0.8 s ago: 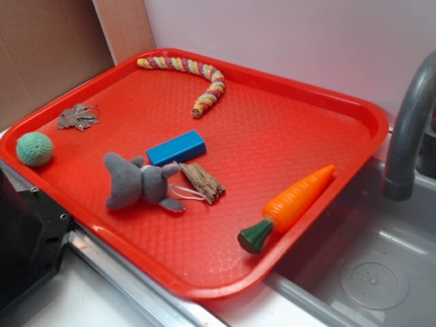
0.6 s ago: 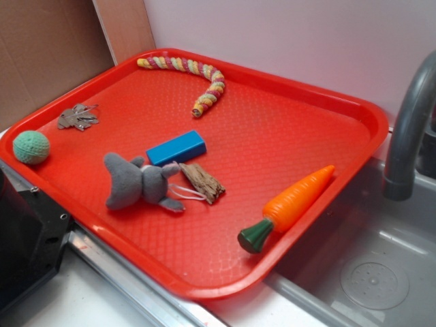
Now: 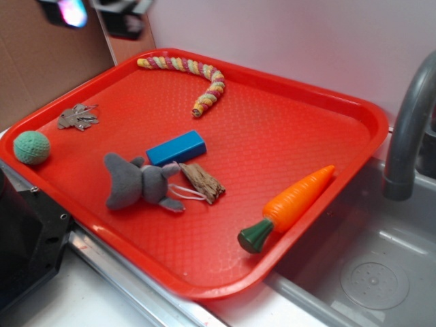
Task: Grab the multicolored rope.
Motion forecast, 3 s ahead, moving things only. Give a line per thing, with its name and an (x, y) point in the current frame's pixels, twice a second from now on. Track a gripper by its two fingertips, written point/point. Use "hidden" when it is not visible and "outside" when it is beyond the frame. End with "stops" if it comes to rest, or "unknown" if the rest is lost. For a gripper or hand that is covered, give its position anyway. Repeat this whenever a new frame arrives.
multicolored rope: (200, 70) (200, 70) (200, 70) (196, 67) (176, 49) (155, 32) (134, 19)
robot's right gripper: (75, 30)/(121, 38) (181, 60)/(226, 58) (190, 80)/(232, 80) (195, 95)/(226, 97) (190, 94)/(208, 96) (139, 22)/(159, 23) outside

